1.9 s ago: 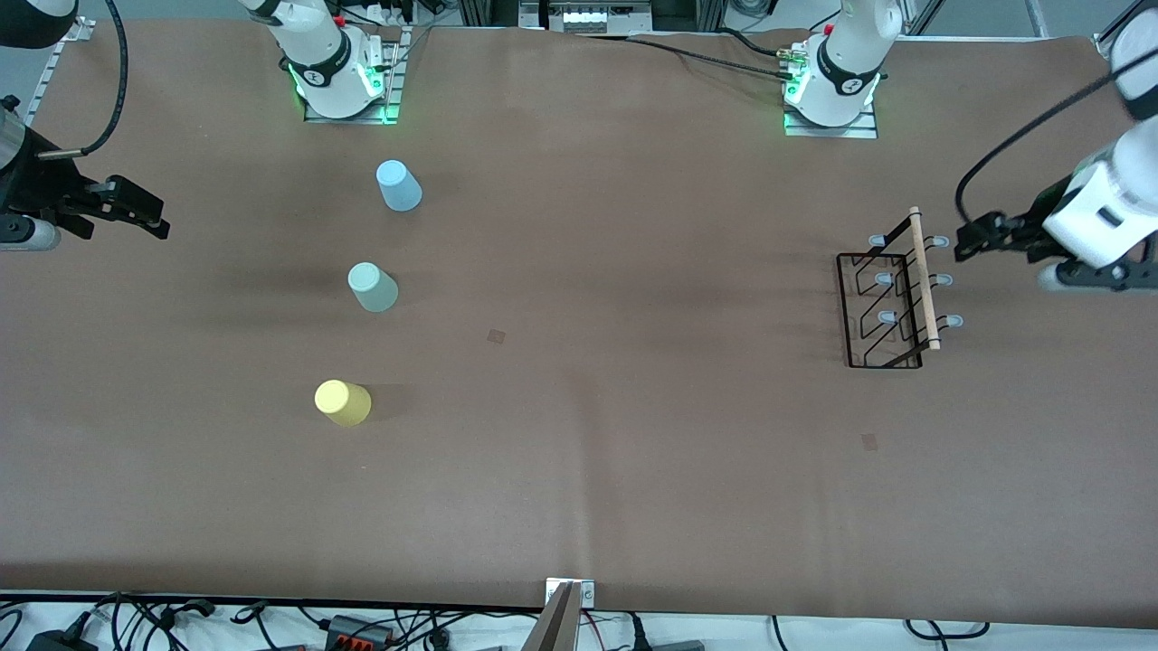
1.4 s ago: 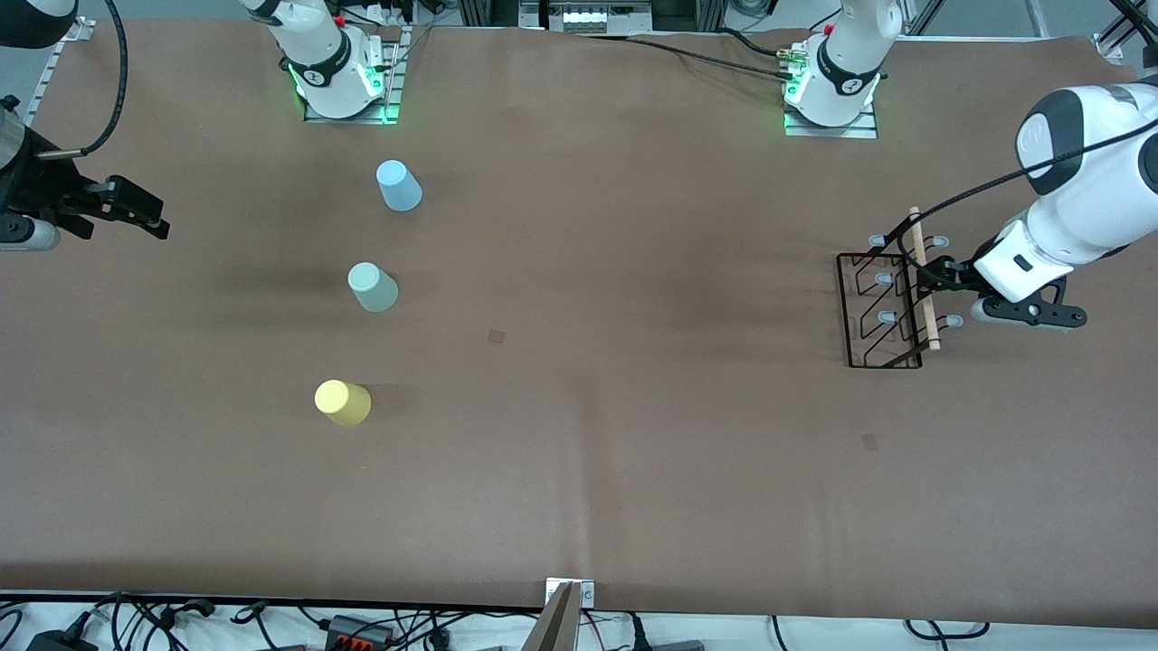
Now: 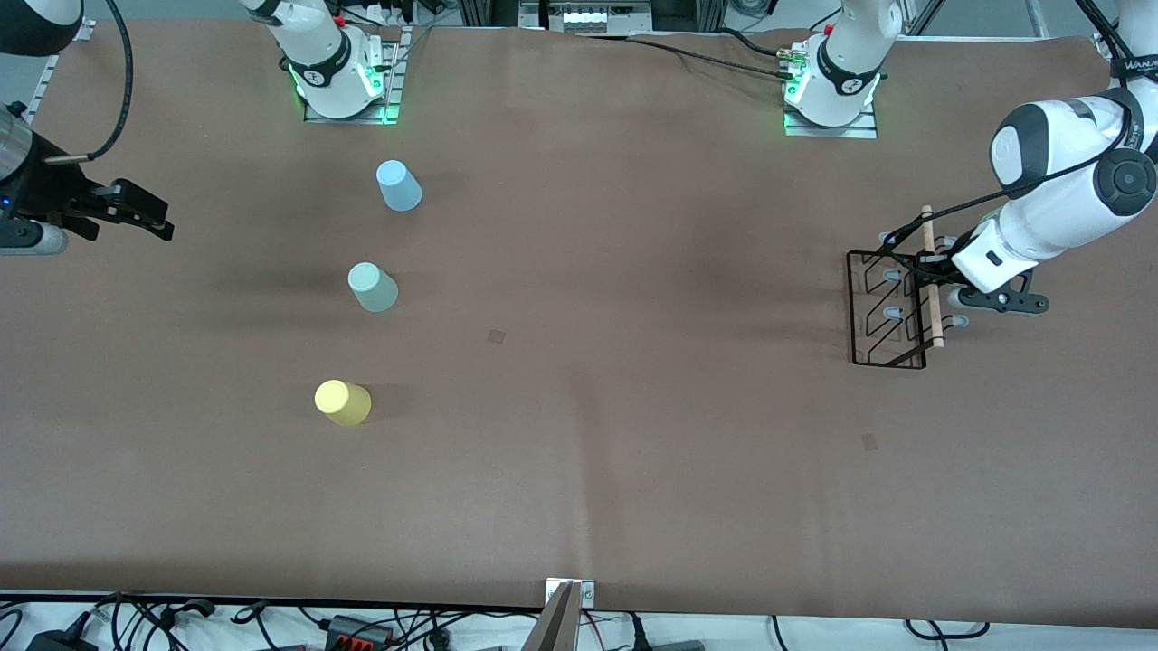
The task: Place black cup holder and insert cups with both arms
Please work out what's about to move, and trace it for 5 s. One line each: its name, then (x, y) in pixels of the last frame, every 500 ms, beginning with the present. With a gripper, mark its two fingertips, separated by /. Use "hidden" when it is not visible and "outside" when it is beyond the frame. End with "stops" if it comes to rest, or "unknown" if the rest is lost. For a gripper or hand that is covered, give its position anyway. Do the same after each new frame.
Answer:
black wire cup holder with wooden handle: (903, 298) (843, 277) (704, 259) (575, 244) (584, 259) (579, 267) stops
pale green cup: (373, 286) (373, 286) (373, 286) (373, 286) (373, 286) (373, 286) (373, 286) (370, 287) (407, 271) (464, 245) (521, 219)
robot's left gripper: (922, 283)/(931, 284) (858, 262)/(867, 264) (707, 239)/(716, 241) (583, 221)/(592, 223) (565, 238)/(574, 239) (571, 251)/(580, 251) (567, 253)/(585, 253) (589, 262)/(644, 259) (688, 271)/(750, 268) (882, 263)/(956, 267) (945, 238)/(1017, 239)
robot's right gripper: (99, 235)/(168, 235) (198, 275)/(258, 274) (308, 293)/(361, 294) (318, 278)/(368, 282) (331, 280)/(378, 285) (333, 281)/(380, 286) (339, 278)/(385, 282) (348, 277)/(380, 280) (381, 259)/(417, 255) (461, 214)/(498, 204) (505, 197)/(540, 188)

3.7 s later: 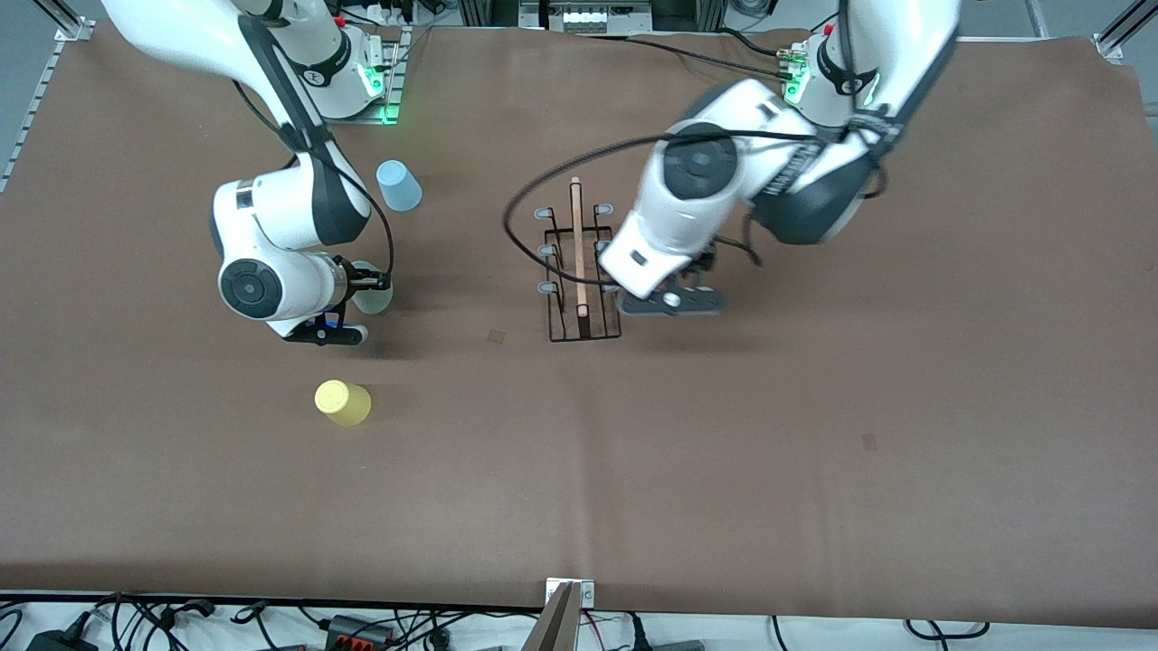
pale green cup: (369, 288) (426, 262) (483, 236) (540, 210) (543, 218) (545, 224) stops
robot's left gripper: (621, 275)/(680, 273) (734, 274)/(799, 272) (952, 250)/(1030, 253) (939, 230)/(1010, 231) (954, 243)/(1027, 243) (967, 250)/(1038, 245) stops
robot's right gripper: (344, 276)/(378, 278) (417, 241)/(454, 235) (478, 203)/(514, 193) (512, 200)/(547, 190) (514, 204)/(548, 195) (521, 206)/(554, 197) (516, 213)/(561, 203) (424, 279)/(479, 282) (317, 380)/(367, 391) (314, 409)/(363, 414) (310, 404)/(359, 408)

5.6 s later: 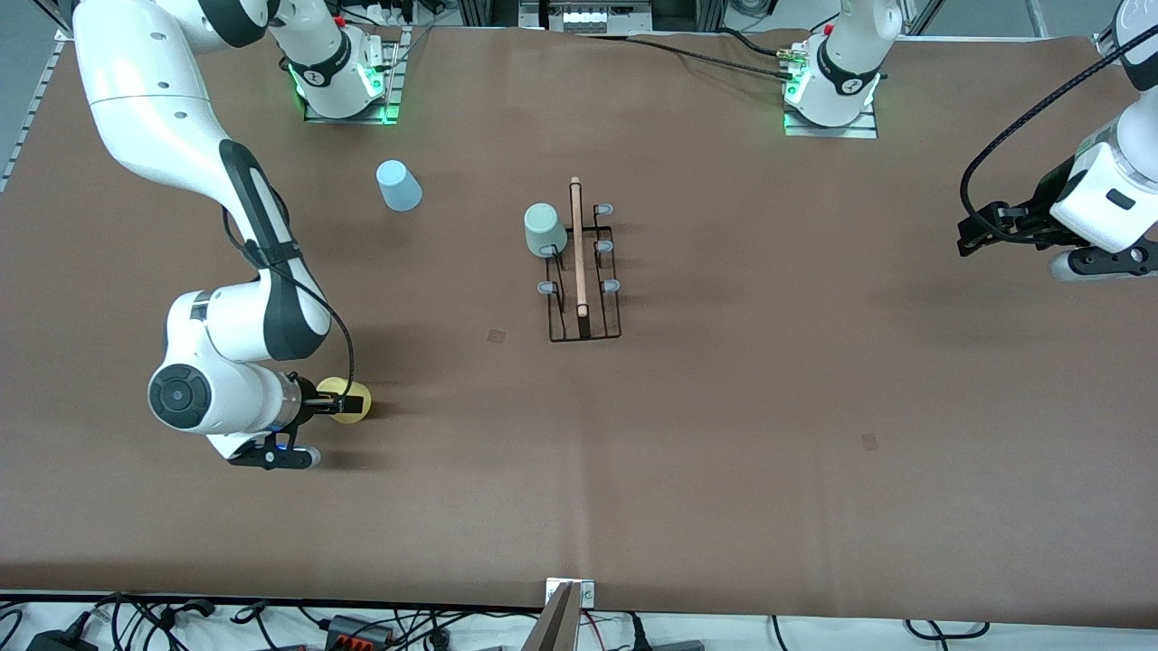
yellow cup: (344, 400) (348, 398) (394, 382) (508, 330) (541, 301) (543, 289) (550, 285) (548, 289) stops
robot's right gripper: (305, 402)/(354, 405) (316, 397)/(355, 399) (365, 383)/(400, 379) (489, 326)/(526, 320) (514, 289)/(552, 286) (516, 279)/(554, 278) (523, 276)/(561, 274) (527, 287)/(564, 285) (522, 298)/(564, 297) (433, 321)/(494, 323) (328, 344)/(391, 351)

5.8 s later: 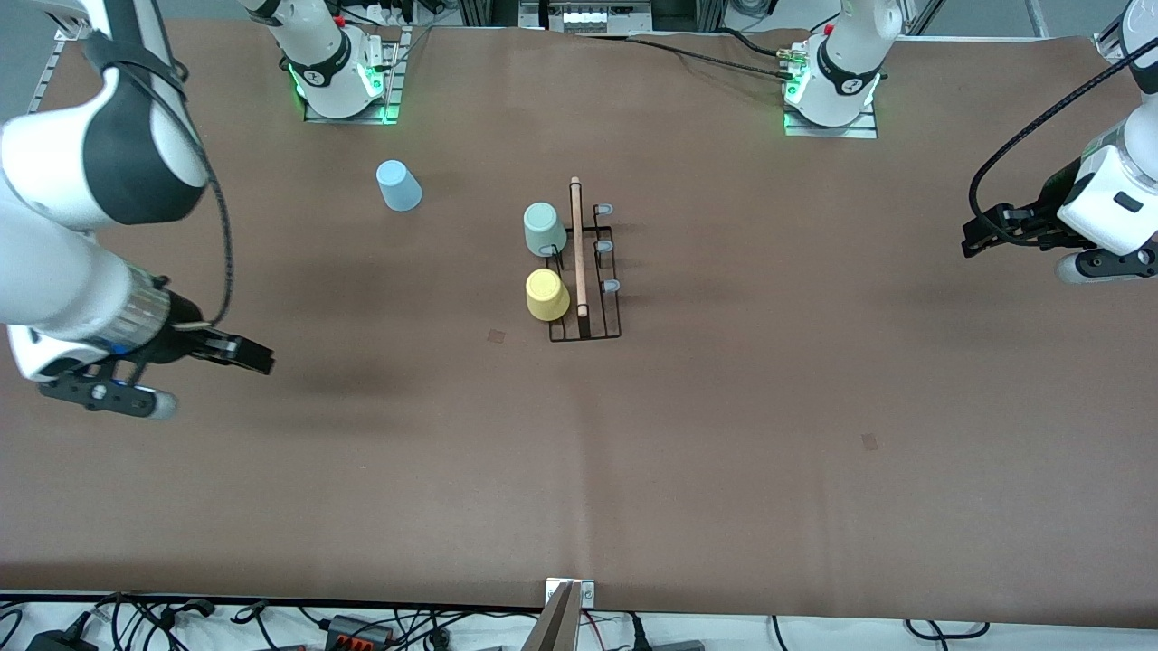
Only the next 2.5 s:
robot's right gripper: (206, 353)/(267, 367) (104, 322)/(171, 331) (67, 301)/(140, 303) (79, 281)/(151, 282) (92, 270)/(162, 271) (92, 260)/(162, 261)

